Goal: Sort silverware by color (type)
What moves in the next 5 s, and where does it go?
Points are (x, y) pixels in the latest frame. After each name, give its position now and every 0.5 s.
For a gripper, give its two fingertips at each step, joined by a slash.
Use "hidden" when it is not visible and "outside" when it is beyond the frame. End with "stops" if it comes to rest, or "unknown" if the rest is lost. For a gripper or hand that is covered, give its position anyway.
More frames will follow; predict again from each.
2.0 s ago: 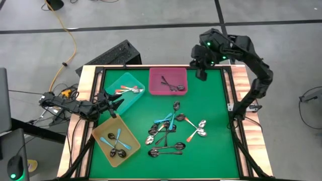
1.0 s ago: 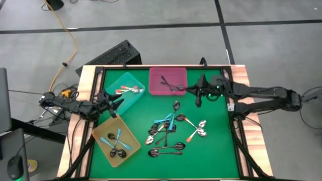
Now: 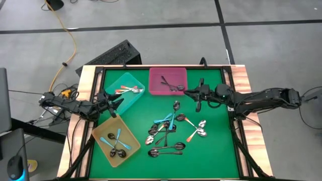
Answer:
robot's right gripper: (183, 92)/(184, 91) (183, 100)/(183, 99) (182, 104)/(182, 103) (182, 106)/(182, 105) (184, 112)/(184, 111) (187, 111)/(188, 109) (191, 109)/(191, 107) (190, 116)/(190, 114) (180, 126)/(180, 121) (174, 139)/(174, 133) (174, 148)/(173, 142)

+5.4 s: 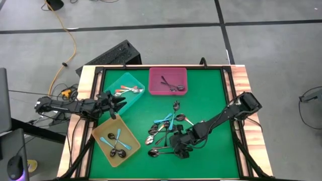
black spoon: (170, 147) (172, 146) (173, 144) (172, 144) (172, 144) (172, 144) (171, 143) (170, 140) (167, 122) (160, 78) (167, 71)
robot's right gripper: (174, 148)/(173, 142) (174, 148)/(173, 142) (177, 144)/(177, 143) (174, 144)/(174, 144) (173, 144)/(173, 143) (172, 143)/(172, 142) (171, 142)/(171, 142) (170, 142)/(170, 142) (171, 126)/(171, 125) (161, 80)/(161, 79) (167, 73)/(167, 72)

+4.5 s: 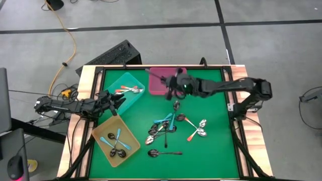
black spoon: (160, 78) (167, 71) (170, 73) (172, 77) (171, 77) (170, 82) stops
robot's right gripper: (161, 80)/(161, 79) (167, 73)/(167, 72) (171, 75)/(171, 75) (171, 78)/(171, 77) (171, 78)/(171, 77) (171, 78)/(172, 77) (168, 73)/(169, 72) (156, 78)/(157, 77) (146, 101)/(146, 99) (154, 121)/(153, 119) (152, 129)/(152, 127)

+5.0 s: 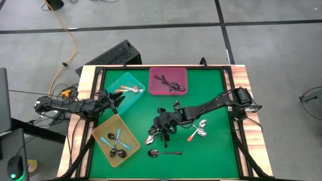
robot's right gripper: (152, 129)/(152, 127) (149, 129)/(149, 127) (147, 129)/(147, 127) (147, 128)/(147, 127) (146, 122)/(146, 120) (146, 121)/(146, 120) (146, 122)/(146, 120) (146, 118)/(146, 116) (148, 118)/(148, 116) (150, 118)/(150, 117) (154, 123)/(154, 120)

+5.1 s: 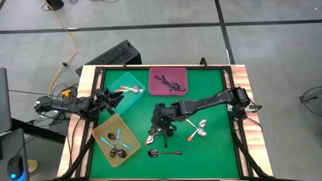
blue-handled spoon: hidden (171, 119) (171, 119) (171, 119) (171, 119) (171, 119) (171, 119) (169, 119) (166, 118) (164, 114) (165, 113)
blue-handled spoon: (162, 122) (162, 122) (162, 122) (162, 122) (162, 122) (162, 122) (162, 122) (161, 122) (160, 120) (157, 115) (157, 114)
black spoon: (166, 133) (166, 133) (166, 133) (166, 133) (166, 133) (166, 133) (166, 133) (165, 133) (164, 132) (160, 127) (161, 126)
robot's right gripper: (157, 126)/(156, 123) (161, 135)/(160, 129) (166, 136)/(165, 130) (168, 125)/(167, 120) (168, 119)/(167, 114) (175, 117)/(173, 113) (175, 115)/(172, 110) (177, 118)/(175, 113) (173, 117)/(172, 114) (172, 116)/(172, 116) (171, 115)/(171, 114)

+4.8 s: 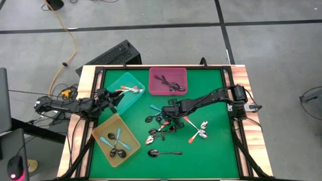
blue-handled spoon: hidden hidden (138, 113) (126, 123) (122, 131) (121, 133) (119, 129) (119, 132) (115, 132) stops
robot's right gripper: (172, 116)/(172, 115) (161, 113)/(161, 113) (138, 114)/(138, 114) (124, 126)/(124, 125) (120, 132)/(120, 131) (120, 132)/(120, 132) (119, 131)/(118, 130) (119, 135)/(119, 135) (115, 135)/(115, 135) stops

